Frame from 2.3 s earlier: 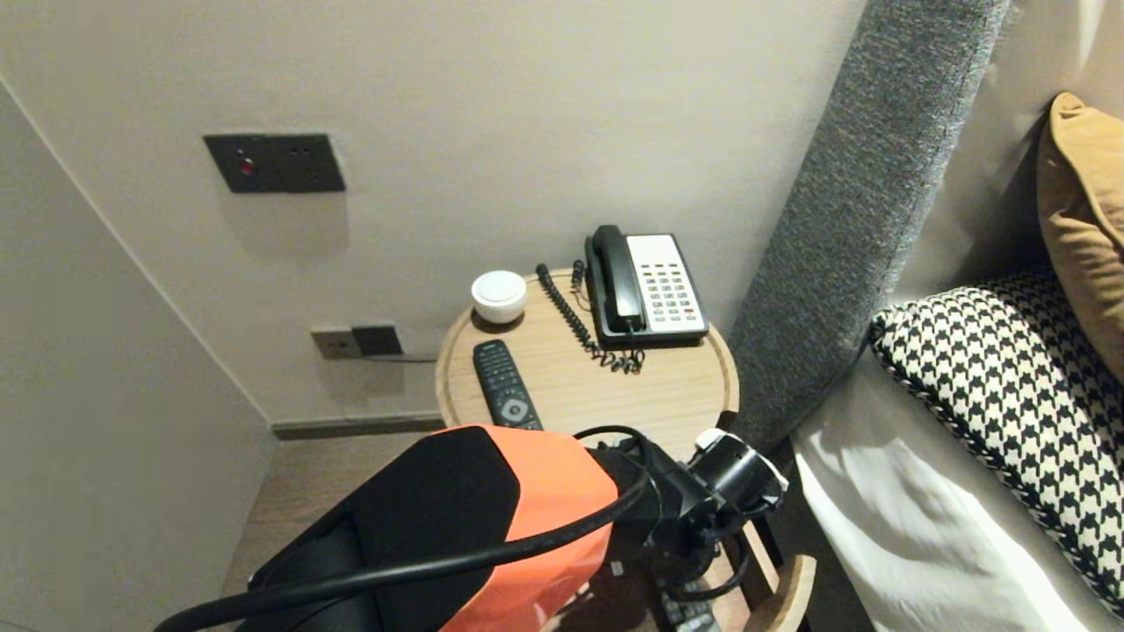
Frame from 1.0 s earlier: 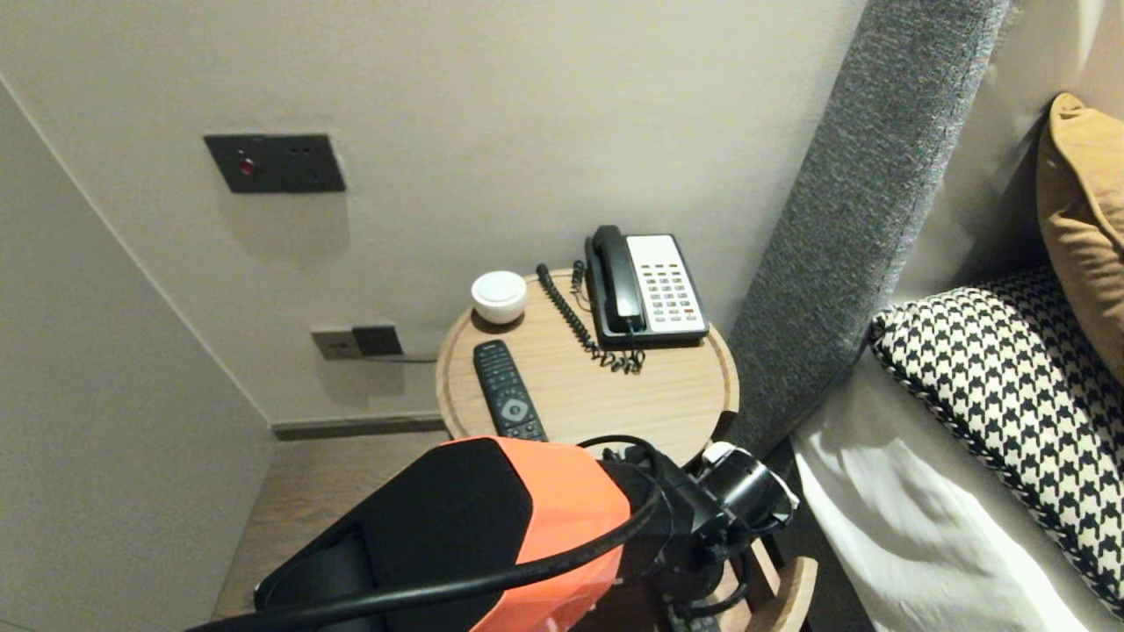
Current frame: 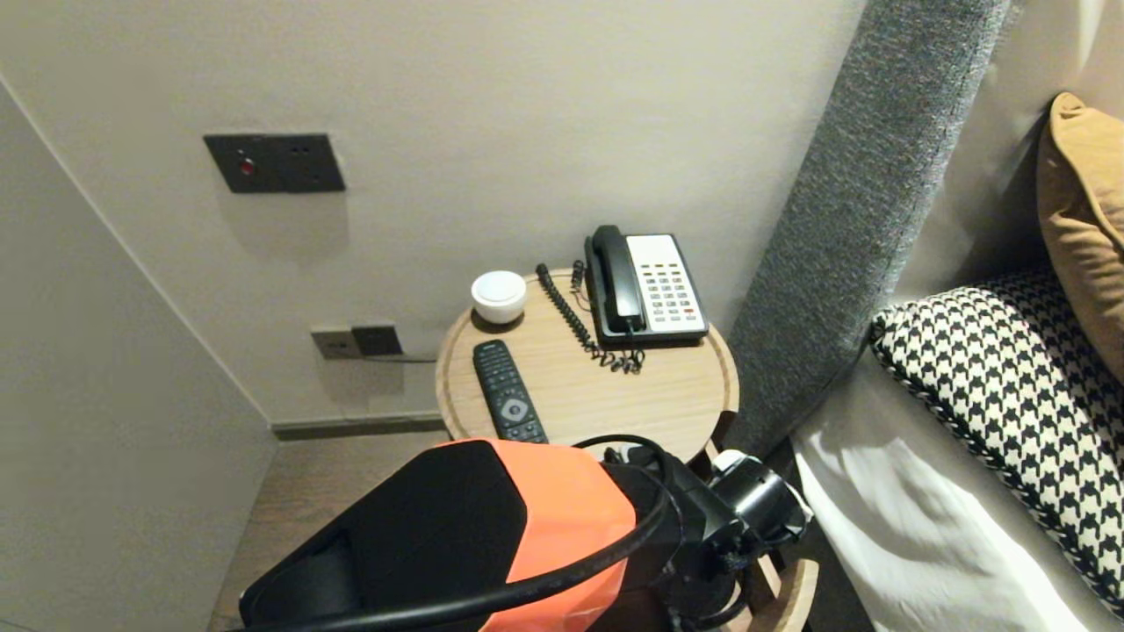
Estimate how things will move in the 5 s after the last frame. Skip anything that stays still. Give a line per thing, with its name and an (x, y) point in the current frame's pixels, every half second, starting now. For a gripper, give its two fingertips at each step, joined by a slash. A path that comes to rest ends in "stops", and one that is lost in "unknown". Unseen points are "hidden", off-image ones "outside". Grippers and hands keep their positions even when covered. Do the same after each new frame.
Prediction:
remote with white buttons: hidden hidden hidden hidden (664, 597) (654, 599) (645, 599) (643, 596) stops
robot's left gripper: (602, 553)/(688, 542) (606, 550)/(692, 540) (606, 553)/(690, 543) (623, 551)/(666, 546) (624, 550)/(666, 546) (619, 563)/(664, 561) (617, 571)/(662, 570) (618, 575)/(663, 573) (615, 579)/(659, 577) (617, 569)/(663, 569) (620, 561)/(666, 561)

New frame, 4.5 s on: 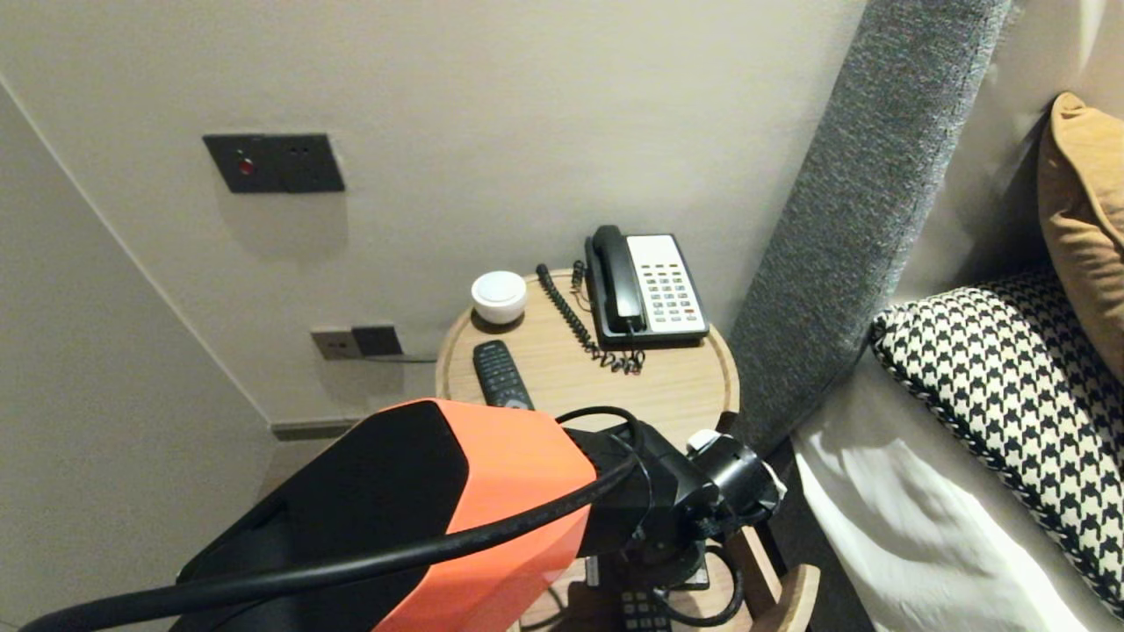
robot's left gripper: (617, 569)/(663, 570) (620, 561)/(666, 561) (619, 562)/(665, 562) (617, 568)/(662, 570) (611, 556)/(657, 557) (602, 548)/(648, 547) (598, 542)/(645, 541) (599, 539)/(646, 537) (600, 547)/(649, 546) (598, 573)/(649, 575) (594, 581)/(647, 585)

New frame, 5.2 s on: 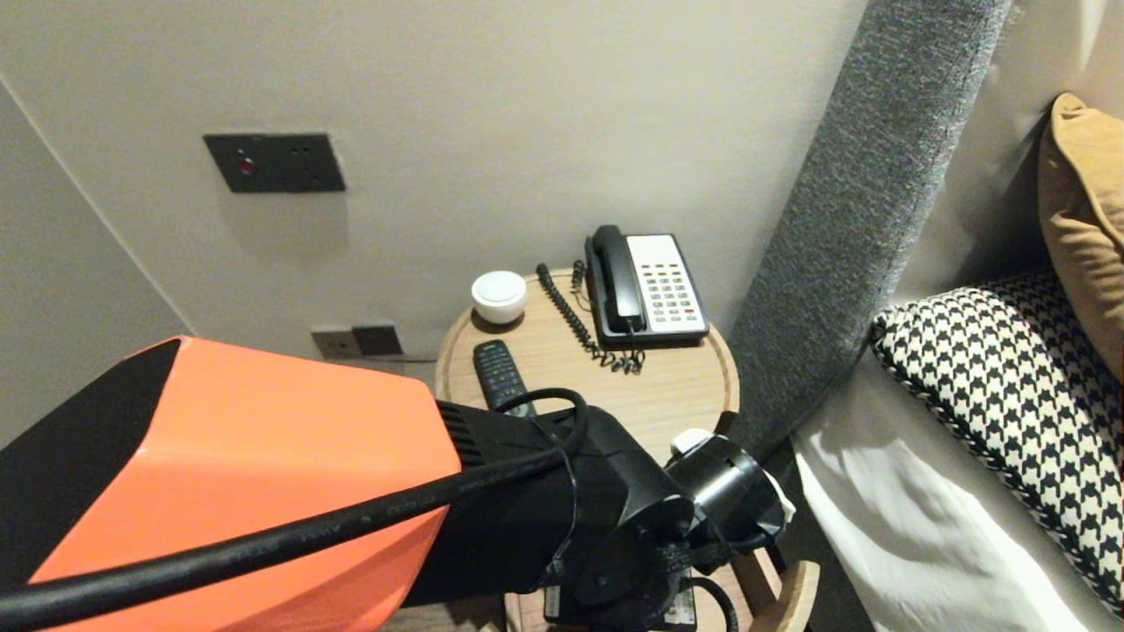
remote with white buttons: hidden hidden hidden (598, 474) (586, 425) (576, 396) (568, 391) (560, 387) stops
robot's left gripper: (591, 592)/(645, 597) (583, 564)/(637, 568) (589, 508)/(641, 507) (570, 430)/(616, 426) (559, 387)/(600, 379) (548, 363)/(587, 351) (536, 359)/(572, 348) (534, 364)/(569, 352) (535, 373)/(570, 363) (530, 375)/(574, 362) (523, 364)/(586, 344)

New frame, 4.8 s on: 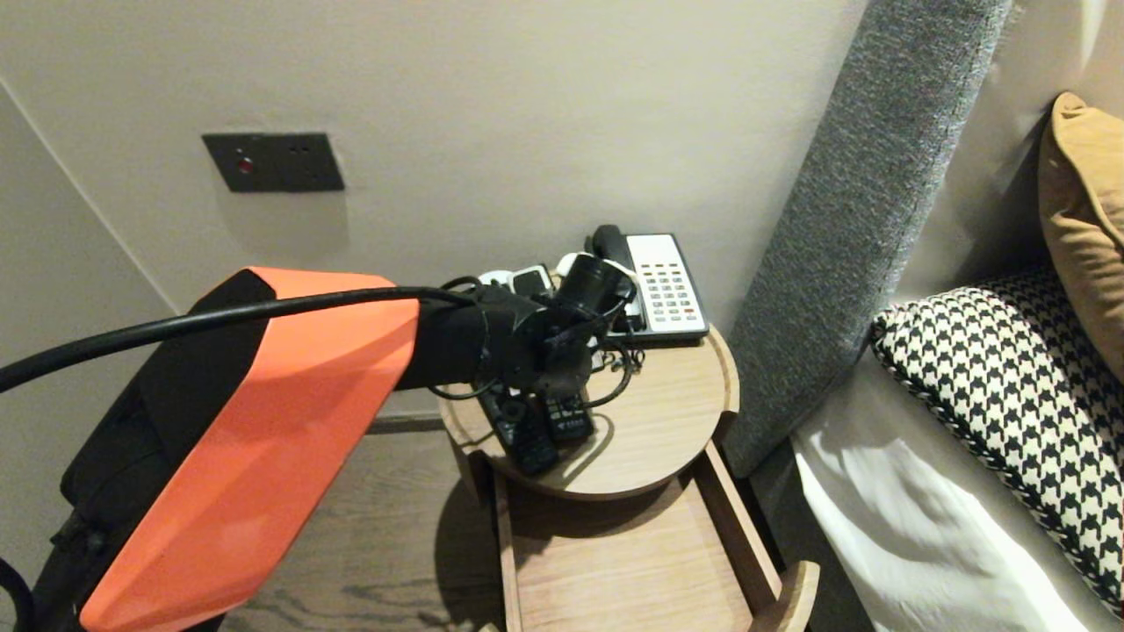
curved wooden drawer: (632, 579) (632, 579) (632, 579) (632, 579) (632, 579) (632, 579) (632, 579) (632, 579) (632, 579) (628, 569) (619, 548)
robot's left gripper: (524, 369)/(581, 352) (522, 358)/(597, 336) (510, 378)/(567, 366) (505, 489)/(507, 489) outside outside outside outside outside outside outside

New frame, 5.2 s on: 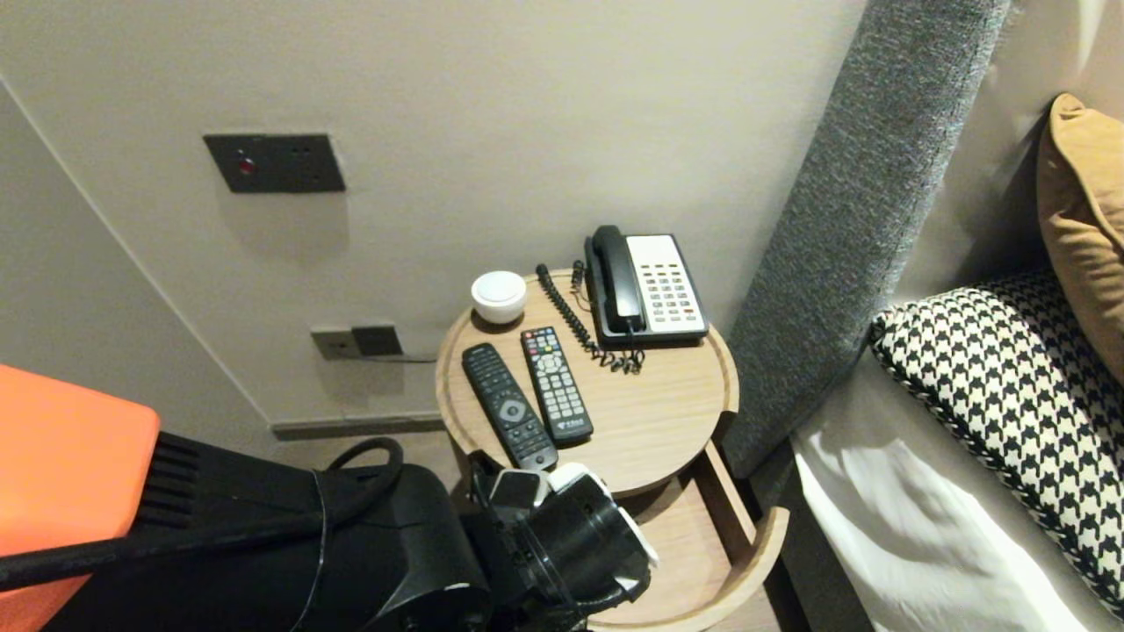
curved wooden drawer: (615, 539) (611, 530) (609, 527) (609, 527) (607, 518) (603, 503) (598, 487) (590, 461) stops
robot's left gripper: (528, 623)/(530, 624) (533, 593)/(535, 593) (536, 615)/(538, 615) outside outside (549, 610)/(551, 610) (551, 559)/(553, 559) (556, 516)/(558, 516) (554, 500)/(556, 500) (538, 525)/(540, 525) (469, 596)/(471, 595)

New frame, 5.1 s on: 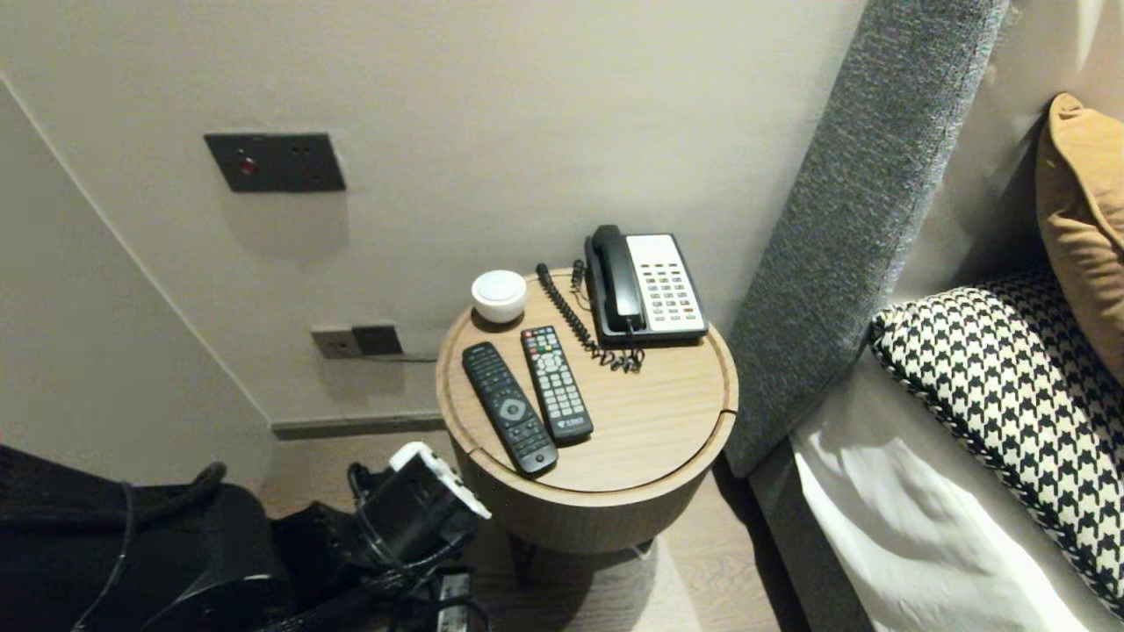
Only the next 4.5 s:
robot's left gripper: (443, 605)/(445, 605) (340, 562)/(343, 562) (230, 487)/(232, 486) (110, 579)/(112, 579) outside outside outside stops

